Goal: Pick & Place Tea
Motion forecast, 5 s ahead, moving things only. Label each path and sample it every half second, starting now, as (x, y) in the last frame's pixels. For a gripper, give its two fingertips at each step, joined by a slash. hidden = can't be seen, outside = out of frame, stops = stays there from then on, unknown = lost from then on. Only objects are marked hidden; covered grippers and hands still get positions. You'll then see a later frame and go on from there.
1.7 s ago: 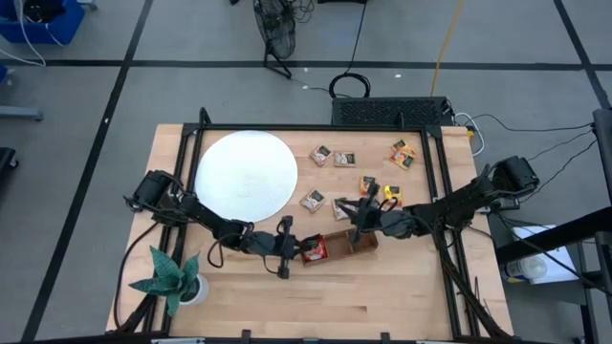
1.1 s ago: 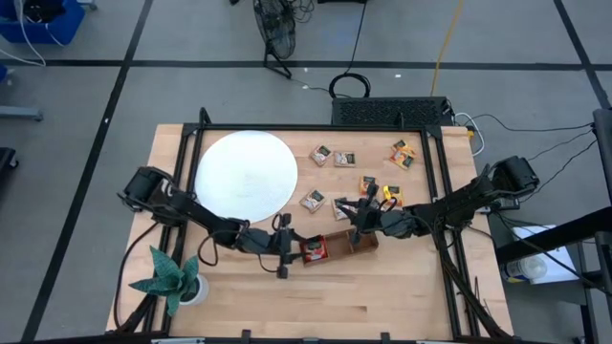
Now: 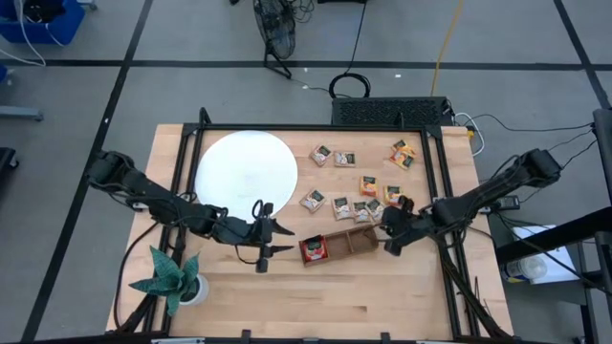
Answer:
robot's left gripper: (297, 235)/(296, 247) (296, 235)/(295, 247) (296, 234)/(296, 247) (299, 178)/(303, 188) (311, 158)/(313, 166) (314, 155)/(315, 164) (324, 162)/(324, 171) (282, 168)/(283, 178) (251, 172)/(253, 181) stops
robot's right gripper: (379, 227)/(380, 225) (372, 245)/(372, 242) (368, 250)/(368, 247) (372, 228)/(372, 225) (372, 221)/(372, 219) (374, 217)/(374, 215) (371, 218)/(372, 216) (368, 203)/(369, 200) (379, 208)/(380, 200) (381, 218)/(380, 207) (381, 215)/(381, 215)

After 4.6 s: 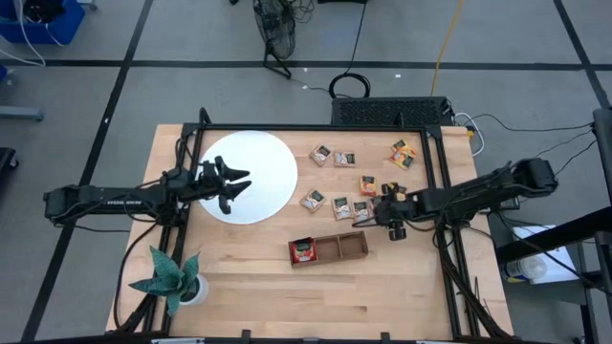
grey tea packet: (379, 205) (381, 205) (362, 231) (351, 238) (349, 235) (349, 241) stops
robot's right gripper: (382, 218)/(380, 207) (380, 214)/(380, 214) (361, 235)/(361, 235) (343, 244)/(343, 244) (343, 244)/(343, 241) (347, 238)/(348, 227) (355, 231)/(354, 221) (356, 242)/(354, 232) (353, 238)/(351, 228) (354, 239)/(352, 232) (354, 236)/(354, 236)

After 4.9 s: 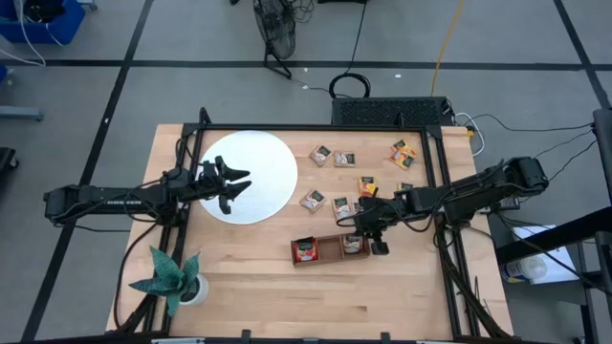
robot's right gripper: (354, 236)/(354, 235) (351, 227)/(351, 227) (352, 229)/(352, 229) (351, 225)/(351, 223) (346, 240)/(346, 240) (354, 253)/(354, 253) (351, 245)/(351, 245) (345, 232)/(345, 232) (348, 249)/(348, 249) (345, 244)/(345, 244) (343, 252)/(343, 252)

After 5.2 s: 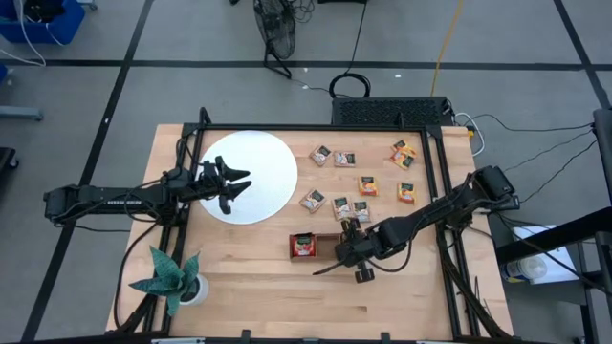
grey tea packet: (361, 211) (361, 211) (361, 211) (361, 210) (365, 213) (367, 212) (371, 208) (375, 209) hidden hidden hidden
robot's right gripper: (343, 255)/(343, 255) (342, 228)/(342, 228) (363, 204)/(365, 195) (365, 219)/(367, 206) (363, 225)/(363, 212) (363, 237)/(361, 226) (372, 225)/(374, 216) (365, 208)/(368, 199) (366, 209)/(370, 201) (379, 212)/(384, 205) (379, 213)/(379, 213)

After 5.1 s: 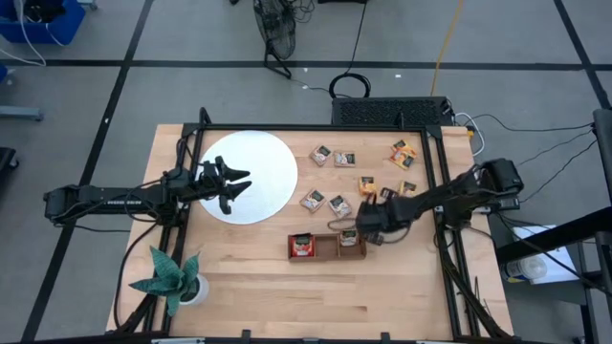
robot's right gripper: (374, 214)/(374, 214) (359, 230)/(359, 230) (345, 255)/(345, 255) (342, 247)/(342, 247) (340, 252)/(339, 242) (347, 251)/(347, 251) (348, 257)/(348, 257) (349, 246)/(349, 246) (346, 239)/(346, 239) (345, 234)/(345, 234) (344, 197)/(344, 193)

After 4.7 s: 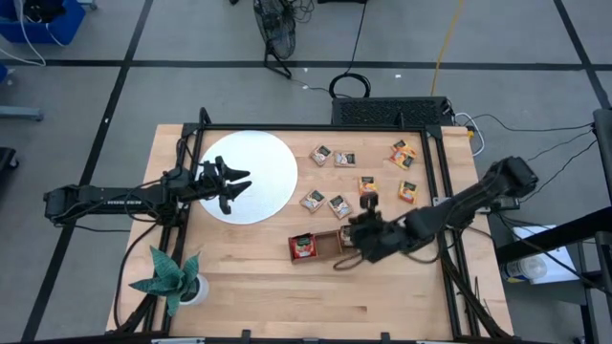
grey tea packet: (344, 159) (344, 159) (344, 159) (344, 159) (344, 158) (344, 157) (347, 159) (357, 163) (364, 167) (364, 168) hidden
robot's right gripper: (348, 218)/(348, 218) (342, 175)/(343, 165) (331, 148)/(335, 140) (337, 154)/(340, 149) (347, 163)/(347, 163) (352, 153)/(352, 153) (341, 160)/(341, 160) (366, 152)/(366, 152) (359, 169)/(360, 166) (356, 175)/(361, 164) (368, 179)/(369, 175)

